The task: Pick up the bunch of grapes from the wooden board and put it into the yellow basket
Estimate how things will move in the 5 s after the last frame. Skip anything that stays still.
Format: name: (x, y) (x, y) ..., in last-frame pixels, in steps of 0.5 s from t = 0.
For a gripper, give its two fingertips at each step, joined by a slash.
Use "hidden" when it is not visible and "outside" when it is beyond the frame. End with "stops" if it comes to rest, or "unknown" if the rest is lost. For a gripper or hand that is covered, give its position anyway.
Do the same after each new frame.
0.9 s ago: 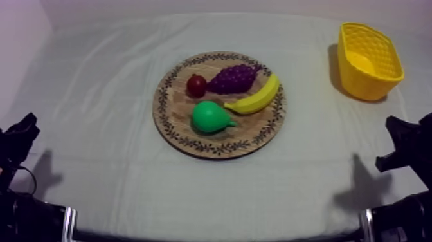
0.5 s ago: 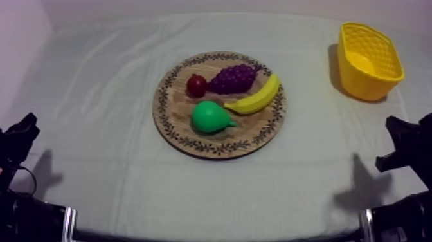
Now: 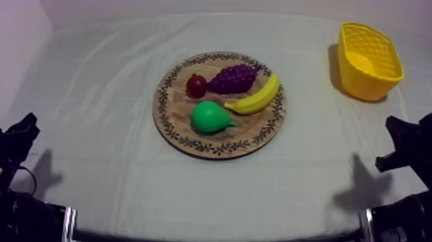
purple bunch of grapes: (234, 79) (234, 79) (234, 79) (234, 79) (234, 79) (234, 79) (234, 79) (234, 79) (234, 79) (236, 74) (242, 60)
right gripper: (378, 164)/(389, 120) (381, 159)/(389, 117) (416, 80)/(405, 52) outside outside outside (289, 47)/(264, 41) (268, 65)/(251, 52) (247, 83)/(238, 63) (238, 88)/(234, 65) (246, 74)/(243, 52)

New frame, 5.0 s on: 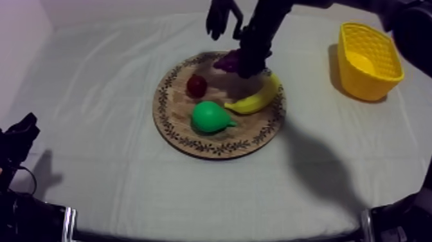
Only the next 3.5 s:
purple bunch of grapes: (242, 60) (278, 2) hidden (383, 8) (361, 59) (364, 66) stops
right gripper: (246, 74)/(243, 52) (286, 21)/(282, 1) outside (387, 22)/(377, 9) (400, 21)/(374, 23) (415, 14)/(385, 6) (401, 67)/(394, 46) (379, 144)/(385, 112)

